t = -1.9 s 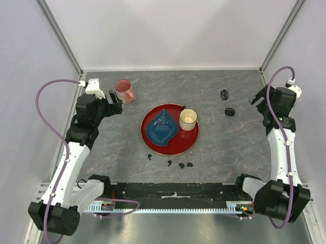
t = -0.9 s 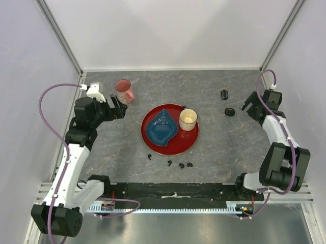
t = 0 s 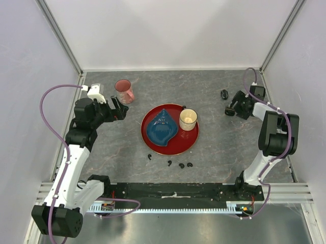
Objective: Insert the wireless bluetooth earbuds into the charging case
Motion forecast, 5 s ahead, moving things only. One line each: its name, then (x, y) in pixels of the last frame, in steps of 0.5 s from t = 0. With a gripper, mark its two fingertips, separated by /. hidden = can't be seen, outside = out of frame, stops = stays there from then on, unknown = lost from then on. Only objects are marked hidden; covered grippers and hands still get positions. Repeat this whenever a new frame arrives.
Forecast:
robot's right gripper: (227, 107)/(237, 115) (223, 110)/(233, 116) (215, 113)/(225, 116) (222, 108)/(233, 109) (222, 109)/(233, 107) (224, 111)/(232, 110) (224, 111)/(233, 110) (223, 110)/(233, 109) (221, 111)/(230, 110) stops

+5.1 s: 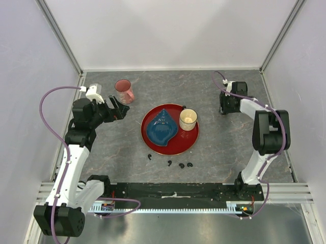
black earbud charging case: (224, 110) (197, 105) (174, 123) (172, 124) (172, 125) (170, 125) (170, 126) (170, 125) (170, 125) (160, 117) (156, 116)
robot's left gripper: (114, 109)/(128, 107) (129, 109)/(139, 112) (144, 117)/(152, 120) (161, 123)/(168, 128) (167, 124)/(173, 127) (172, 126)/(175, 127) (173, 126)/(174, 126) (173, 126)/(175, 128) (173, 126)/(174, 127) (161, 117)/(163, 118) (156, 119)/(158, 121)
robot's right gripper: (220, 111)/(228, 110) (197, 102)/(204, 98) (172, 128)/(176, 120) (170, 131)/(174, 122) (169, 131)/(173, 122) (169, 131)/(172, 123) (170, 131)/(173, 122) (170, 129)/(174, 120) (170, 129)/(174, 120) (175, 121)/(189, 107) (169, 111)/(174, 113)

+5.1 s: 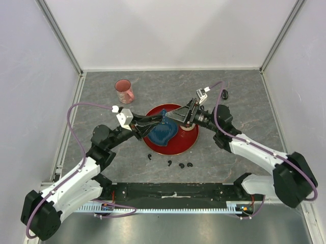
robot's right gripper: (166, 114)/(169, 118) (159, 117)/(157, 124) (157, 119)/(155, 124) (157, 119)/(155, 125) (158, 119)/(156, 124) stops

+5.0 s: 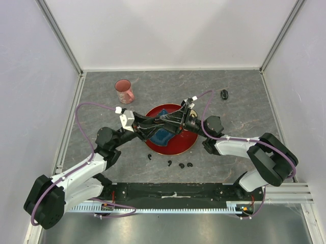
black earbud charging case: (158, 121) (158, 121) (158, 121) (157, 121) (154, 121) (151, 125) (147, 124) (147, 124) (149, 125) (150, 124) (151, 126)
robot's left gripper: (163, 120)/(164, 124) (163, 120)/(165, 125) (164, 120)/(165, 124) (162, 121)/(164, 124) (157, 120)/(159, 123) (154, 123)/(156, 126) (151, 122)/(153, 126) (150, 122)/(152, 126) (153, 124)/(155, 128) (155, 123)/(157, 127) (156, 124)/(158, 128)
robot's right gripper: (160, 118)/(157, 123) (160, 119)/(157, 124) (160, 119)/(158, 124) (162, 117)/(159, 125) (174, 107)/(182, 108) (182, 106)/(195, 105) (186, 98)/(199, 98) (188, 102)/(202, 99) (185, 106)/(198, 101) (184, 109)/(197, 103) (183, 111)/(195, 105)

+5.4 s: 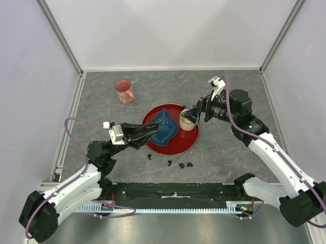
robot's right gripper: (182, 113)/(193, 107) (165, 129)/(171, 119) (160, 129)/(167, 119) (159, 128)/(167, 118) (159, 127)/(166, 118) (159, 127)/(166, 118) (160, 121)/(168, 112) (166, 112)/(175, 103) (191, 106)/(204, 107) (199, 118)/(210, 120) (194, 142)/(201, 142)

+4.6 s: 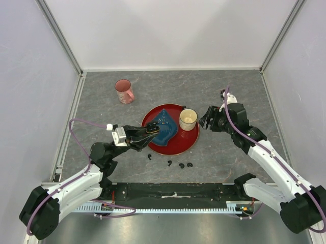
black earbud charging case: (152, 129) (152, 129) (152, 130) (151, 129) (147, 126) (143, 124) (140, 123) stops
robot's left gripper: (157, 128)/(159, 132) (156, 129)/(158, 133) (157, 129)/(158, 133) (156, 129)/(158, 133) (151, 126)/(153, 129) (146, 124)/(148, 127) (144, 123)/(147, 126) stops
robot's right gripper: (198, 121)/(209, 122) (192, 145)/(199, 145) (192, 153)/(199, 153) (186, 156)/(192, 156) (174, 160)/(181, 160) (167, 158)/(175, 159) (168, 160)/(174, 160) (168, 160)/(172, 160) (171, 160)/(173, 159) (169, 161)/(174, 160) (169, 162)/(174, 161)

